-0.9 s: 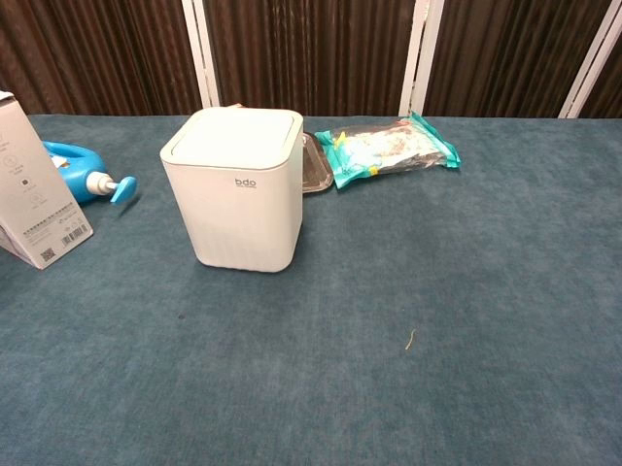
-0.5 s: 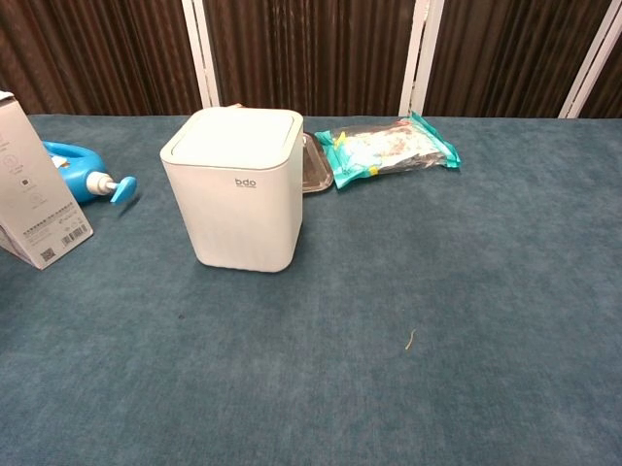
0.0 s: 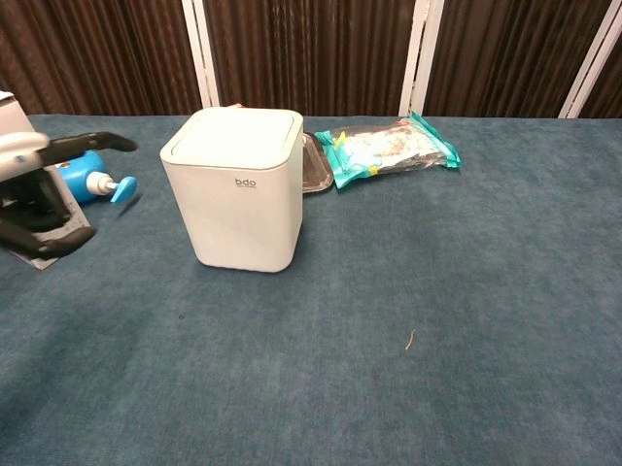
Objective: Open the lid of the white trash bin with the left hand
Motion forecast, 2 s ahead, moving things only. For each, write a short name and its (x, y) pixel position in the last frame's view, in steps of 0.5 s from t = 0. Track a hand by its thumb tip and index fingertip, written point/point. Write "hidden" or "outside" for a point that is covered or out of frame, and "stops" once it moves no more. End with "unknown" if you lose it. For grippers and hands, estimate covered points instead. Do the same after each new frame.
white trash bin lid: (234, 136) (234, 136) (236, 136) (243, 89) (245, 90)
left hand: (93, 230)/(137, 147) (143, 229)/(183, 147) (174, 228)/(212, 149) (87, 182)/(146, 82) outside

